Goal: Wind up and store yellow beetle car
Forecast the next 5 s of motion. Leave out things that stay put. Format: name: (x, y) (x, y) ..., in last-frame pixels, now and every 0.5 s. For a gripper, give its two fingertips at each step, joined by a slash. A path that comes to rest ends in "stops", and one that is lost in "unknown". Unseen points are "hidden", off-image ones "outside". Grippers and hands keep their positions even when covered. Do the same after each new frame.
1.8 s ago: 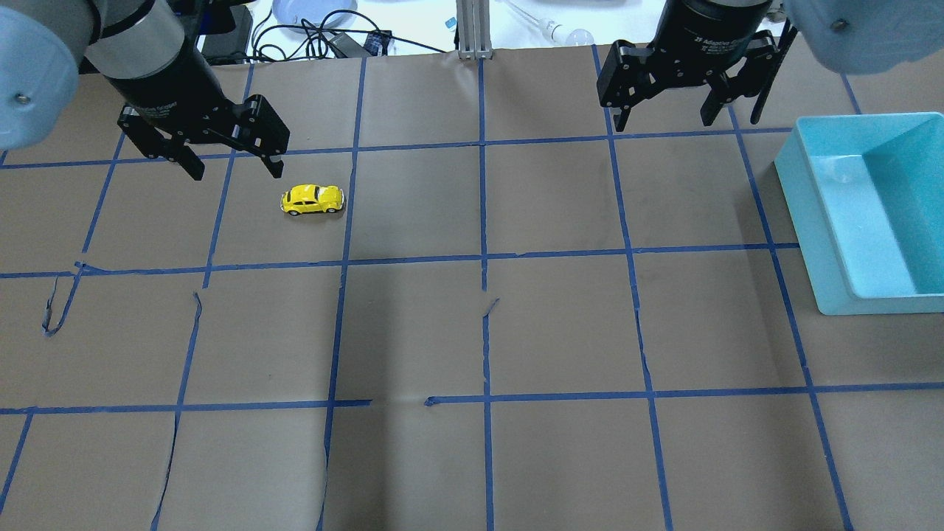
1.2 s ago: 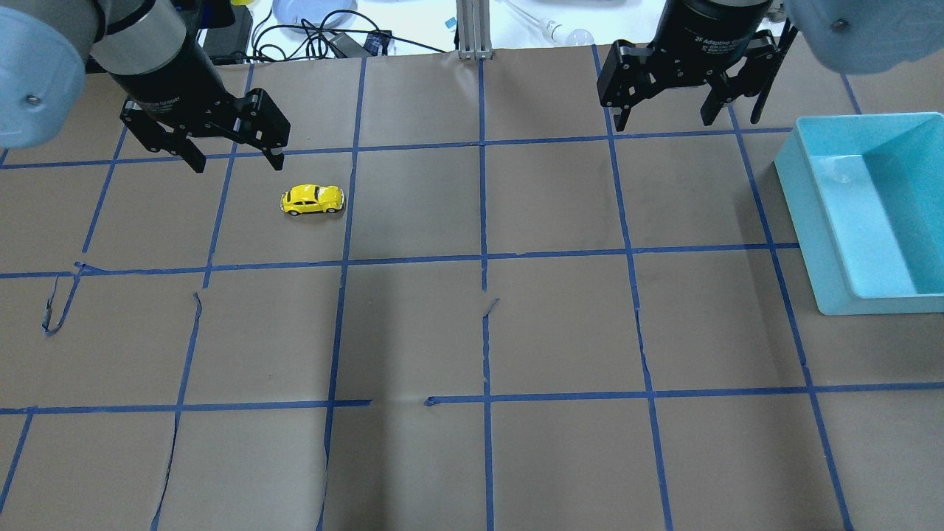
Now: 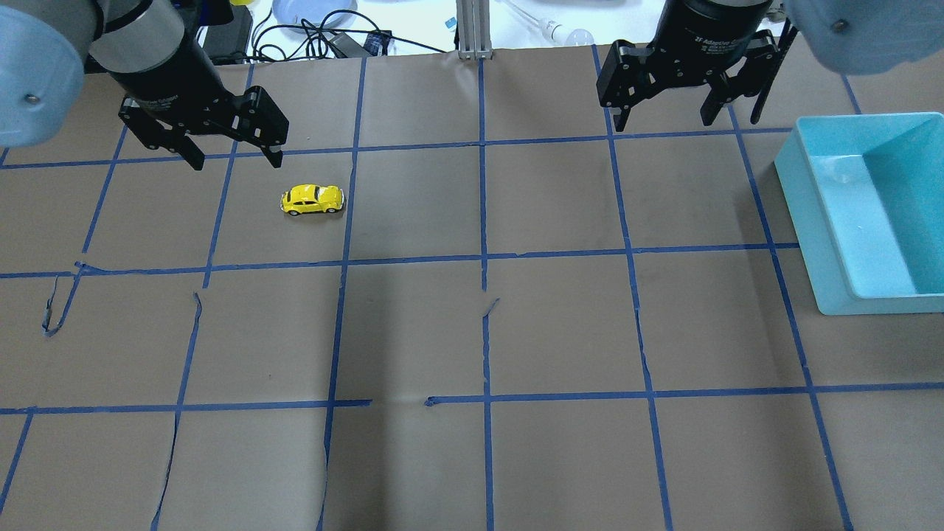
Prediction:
robot's left gripper: (205, 165)/(277, 161) (206, 165)/(277, 160) (203, 149)/(273, 141) (206, 160)/(270, 129) (245, 185)/(280, 138) (273, 191)/(289, 145) (294, 204)/(301, 161) (304, 217)/(312, 177) (308, 222)/(315, 185) (310, 207)/(314, 187) (309, 194)/(312, 176)

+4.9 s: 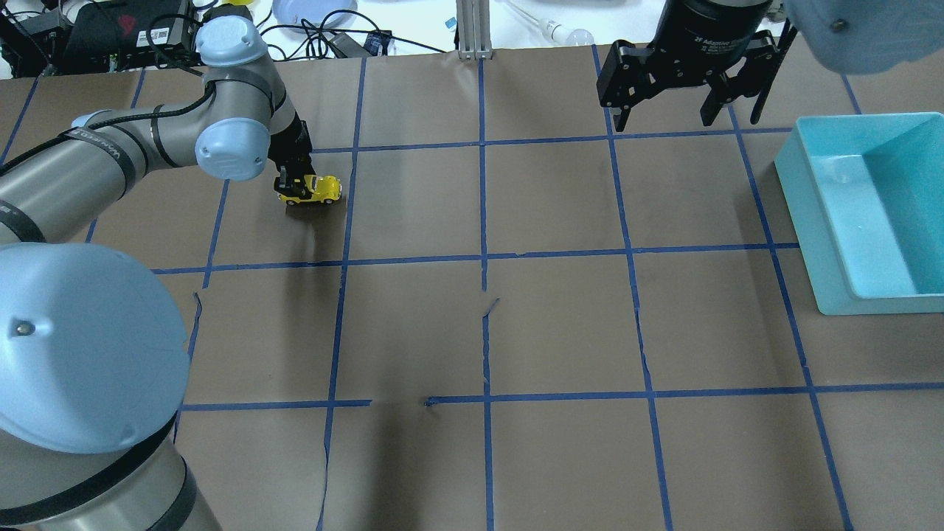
yellow beetle toy car: (311, 190) (333, 190) (343, 198) (342, 203) (332, 202) (315, 202) (301, 202) (287, 203) (274, 204) (277, 204) (357, 204)
robot's left gripper: (309, 197)/(312, 178) (332, 193)/(335, 175) (342, 206)/(345, 188) (341, 209)/(345, 191) (327, 207)/(330, 190) (312, 209)/(316, 191) (297, 210)/(301, 193) (284, 210)/(288, 193) (270, 212)/(275, 194) (268, 212)/(273, 192) (263, 202)/(273, 164)

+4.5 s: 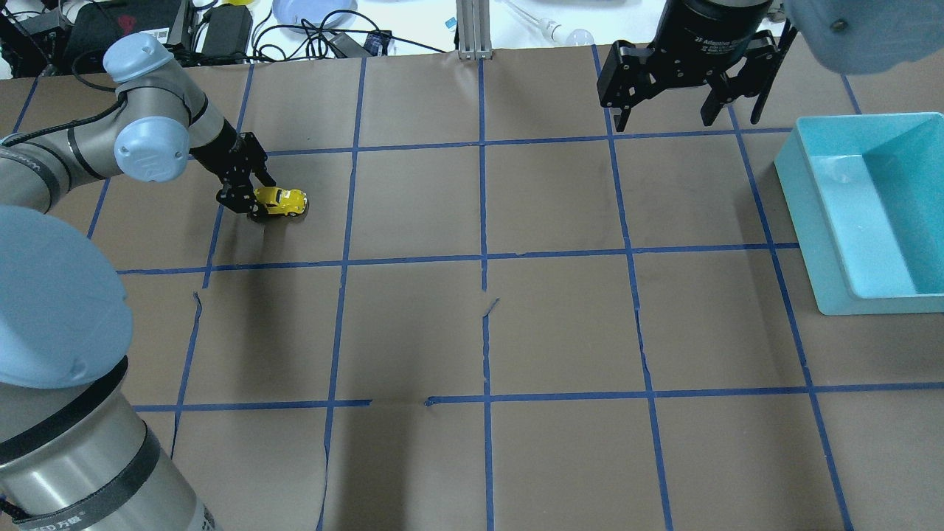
yellow beetle toy car: (277, 204) (362, 204) (539, 204) (719, 204) (742, 204) (749, 204) stops
robot's left gripper: (267, 212)/(273, 191) (263, 201)/(273, 162) (215, 168)/(251, 127) (180, 136)/(237, 101) (188, 130)/(252, 99) (196, 133)/(264, 120) (227, 142)/(298, 137) (228, 156)/(300, 151) (228, 167)/(300, 161) (227, 175)/(299, 170) (230, 183)/(301, 178)
robot's right gripper: (621, 124)/(701, 119) (621, 124)/(701, 119) (621, 124)/(701, 119) (621, 124)/(701, 119) (621, 124)/(701, 119) (624, 123)/(704, 118) (640, 127)/(718, 116) (651, 146)/(722, 126) (679, 191)/(716, 149) (725, 222)/(726, 172) (758, 209)/(741, 167)

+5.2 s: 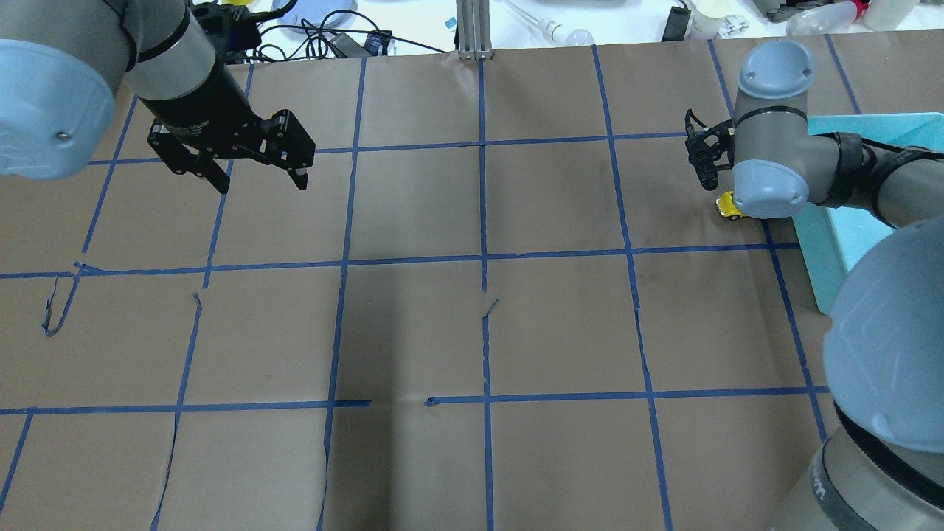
yellow beetle toy car: (749, 204) (749, 203) (752, 197) (767, 167) (813, 169) (868, 186) (864, 210) stops
robot's left gripper: (231, 188)/(302, 182) (231, 192)/(301, 187) (223, 192)/(294, 187) (219, 193)/(290, 189) (219, 194)/(290, 189) (216, 194)/(287, 191) (210, 194)/(282, 192) (213, 192)/(284, 189) (212, 186)/(284, 183) (201, 182)/(274, 178) (192, 183)/(266, 178)
robot's right gripper: (757, 206)/(740, 166) (757, 210)/(740, 174) (757, 202)/(748, 182) (768, 176)/(760, 154) (835, 151)/(825, 127) (877, 191)/(868, 169) (874, 210)/(865, 185) (879, 180)/(879, 128) (802, 135)/(835, 89) (676, 110)/(744, 91) (617, 108)/(693, 110)

